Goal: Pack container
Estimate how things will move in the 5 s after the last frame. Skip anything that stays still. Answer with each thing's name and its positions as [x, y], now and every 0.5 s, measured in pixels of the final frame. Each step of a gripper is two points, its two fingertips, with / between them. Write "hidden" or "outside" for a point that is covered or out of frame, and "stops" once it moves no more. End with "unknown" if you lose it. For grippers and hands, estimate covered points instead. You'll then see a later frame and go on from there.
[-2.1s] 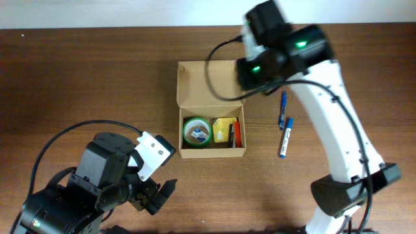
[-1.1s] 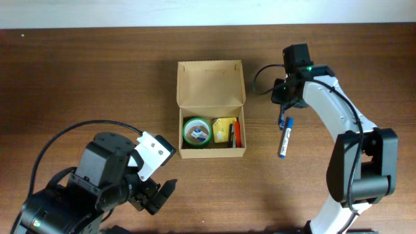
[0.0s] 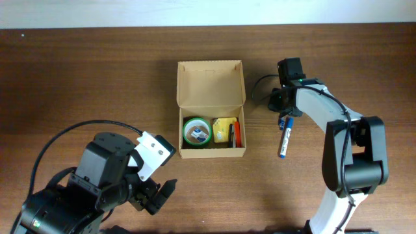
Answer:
blue ballpoint pen: [283, 110] [282, 110] [280, 105] [279, 89] [255, 93] [231, 97] [217, 106] [214, 113] [213, 115] stops
robot's right gripper: [276, 106]/[287, 109] [277, 108]/[283, 109] [279, 110]/[279, 110] [286, 79]/[286, 79] [268, 66]/[268, 66] [222, 90]/[222, 89] [216, 112]/[216, 112] [209, 111]/[209, 110] [207, 116]/[207, 111] [207, 118]/[207, 109] [214, 111]/[216, 102]

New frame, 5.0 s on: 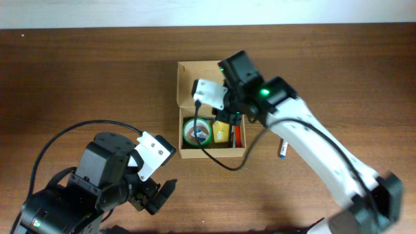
white marker with blue cap: [286, 137] [286, 137] [286, 137] [286, 137] [286, 137] [286, 134] [286, 126] [286, 109] [263, 81] [223, 92] [215, 102]
robot's right gripper: [214, 111]/[216, 102] [262, 91]/[270, 85] [293, 97]/[301, 97] [289, 122]/[295, 123] [285, 129]/[294, 132] [284, 135]/[292, 137] [287, 135]/[288, 135] [287, 105]/[287, 106] [266, 72]/[266, 72] [212, 93]/[212, 93] [209, 108]/[209, 107]

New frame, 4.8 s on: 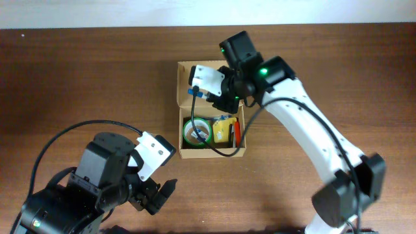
white marker with blue cap: [214, 98] [216, 108] [217, 116] stops
robot's left gripper: [144, 153]/[175, 182] [144, 153]/[175, 182] [144, 153]/[175, 182] [144, 153]/[175, 182] [144, 153]/[175, 182] [144, 153]/[175, 182] [144, 153]/[175, 182] [148, 139]/[180, 168] [169, 124]/[180, 133] [165, 87]/[166, 88] [167, 78]/[167, 78]
robot's right gripper: [209, 98]/[209, 98] [210, 113]/[210, 113] [210, 116]/[210, 116] [210, 118]/[209, 111] [209, 117]/[210, 111] [217, 100]/[217, 100] [262, 86]/[262, 86] [275, 83]/[275, 83] [275, 83]/[275, 83] [275, 81]/[275, 81] [267, 85]/[267, 85]

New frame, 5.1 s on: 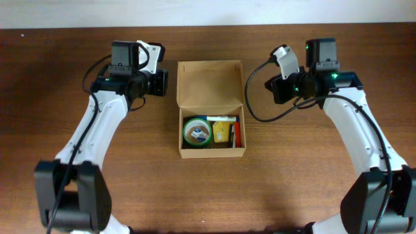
cardboard box with hinged lid: [211, 109] [211, 109] [211, 109] [211, 108] [211, 114] [213, 122] [214, 129] stops
robot's left gripper: [167, 79]/[167, 79] [172, 82]/[172, 82] [179, 80]/[179, 80] [186, 81]/[186, 81] [185, 67]/[185, 67] [191, 80]/[191, 80] [190, 101]/[190, 101] [183, 107]/[183, 107] [187, 118]/[187, 118] [188, 130]/[188, 130] [189, 131]/[189, 131]
robot's right gripper: [266, 86]/[266, 86] [257, 88]/[257, 88] [242, 90]/[242, 90] [236, 89]/[236, 89] [236, 81]/[236, 81] [239, 88]/[239, 88] [233, 120]/[233, 120] [248, 122]/[248, 122] [247, 136]/[247, 136] [242, 147]/[242, 147] [241, 149]/[241, 149]

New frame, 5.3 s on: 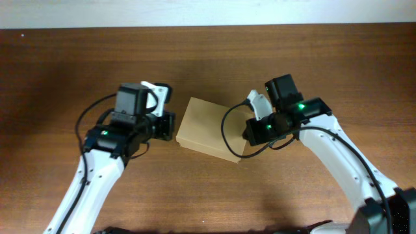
robot's left gripper: [171, 119]/[171, 119] [166, 129]/[166, 129] [177, 132]/[177, 132] [185, 136]/[185, 136] [183, 138]/[183, 138] [167, 151]/[167, 151] [162, 169]/[162, 169] [147, 168]/[177, 172] [147, 168]/[177, 172] [134, 161]/[168, 170] [126, 163]/[160, 173]
robot's right gripper: [245, 136]/[245, 136] [259, 131]/[259, 131] [253, 125]/[253, 125] [251, 116]/[251, 116] [254, 118]/[254, 118] [273, 134]/[273, 134] [298, 164]/[298, 164] [288, 186]/[324, 186] stops

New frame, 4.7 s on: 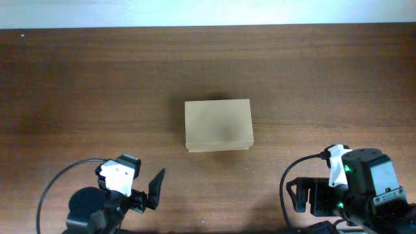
robot's left gripper: [128, 158]/[163, 170] [129, 165]/[162, 175] [133, 169]/[164, 178] stops
robot's right gripper: [288, 186]/[324, 187] [288, 186]/[324, 187] [288, 186]/[324, 187] [288, 186]/[324, 187] [288, 186]/[324, 187] [291, 182]/[328, 183] [281, 170]/[316, 160] [265, 182]/[294, 170] [260, 187]/[288, 176] stops

